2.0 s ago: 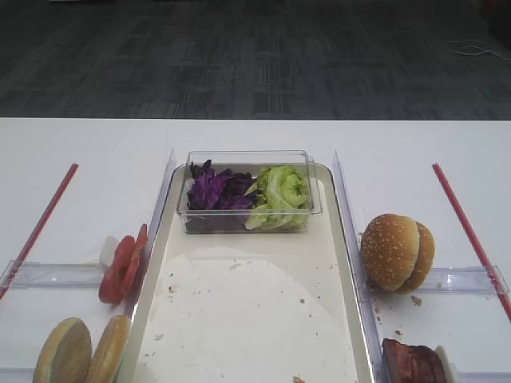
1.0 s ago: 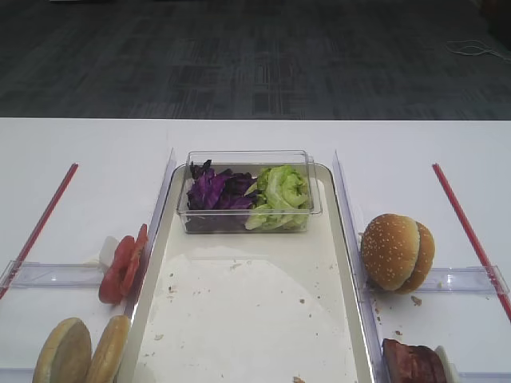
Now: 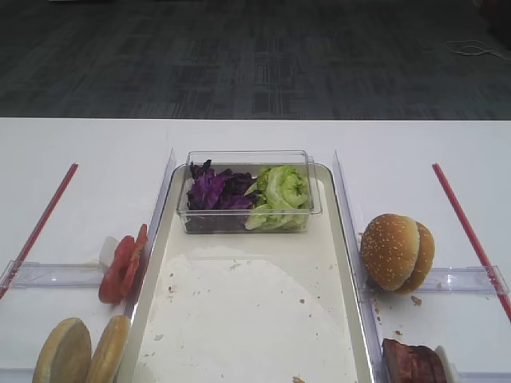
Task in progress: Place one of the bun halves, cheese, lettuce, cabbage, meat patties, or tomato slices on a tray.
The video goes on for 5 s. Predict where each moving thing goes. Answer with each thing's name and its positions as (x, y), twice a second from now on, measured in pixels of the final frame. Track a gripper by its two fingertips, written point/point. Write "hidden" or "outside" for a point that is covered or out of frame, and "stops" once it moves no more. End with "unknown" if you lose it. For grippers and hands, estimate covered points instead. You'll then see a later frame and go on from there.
plain bun half: (107, 356) (107, 356) (107, 356) (107, 356) (107, 356) (107, 356) (107, 356) (106, 357) (101, 358) (92, 359) (84, 359)
robot's left gripper: outside outside outside outside outside outside/(37, 320) (55, 350)/(96, 359) (85, 362)/(124, 370) (86, 358)/(122, 367) (66, 355)/(97, 364) (75, 360)/(88, 364)

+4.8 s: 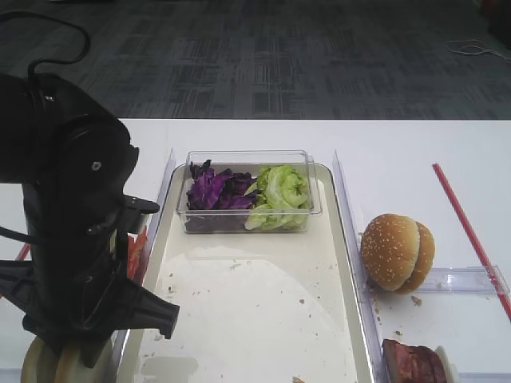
plain bun half: (84, 360) (84, 358) (96, 339) (108, 323) (136, 330) (186, 309) (213, 299) (237, 298) (250, 302) (246, 304) (245, 308)
robot's left gripper: (72, 359)/(89, 364) (77, 360)/(87, 363) (94, 329)/(104, 332) (104, 307)/(114, 310) (126, 324)/(136, 325) (185, 296)/(194, 296) (219, 306)/(227, 306) (236, 281)/(243, 279) (243, 299)/(250, 297) (239, 294)/(246, 292) (237, 299)/(244, 297)

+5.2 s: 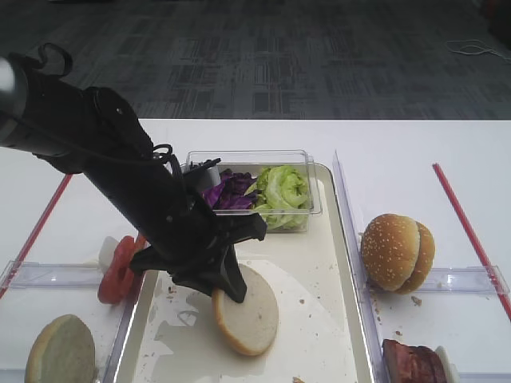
plain bun half: (245, 310) (245, 310) (249, 312) (253, 315) (250, 321) (259, 329) stops
robot's left gripper: (237, 299)/(244, 297) (237, 299)/(244, 298) (234, 301)/(247, 298) (234, 305)/(247, 301) (218, 305)/(233, 302) (203, 293)/(220, 292) (153, 238)/(171, 239) (130, 209)/(148, 211) (101, 195)/(122, 198) (47, 165)/(69, 165) (9, 192)/(33, 193)

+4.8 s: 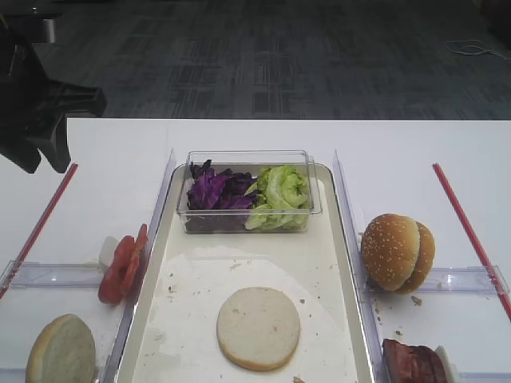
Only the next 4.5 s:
robot's left gripper: (40, 171)/(63, 170) outside outside outside stops

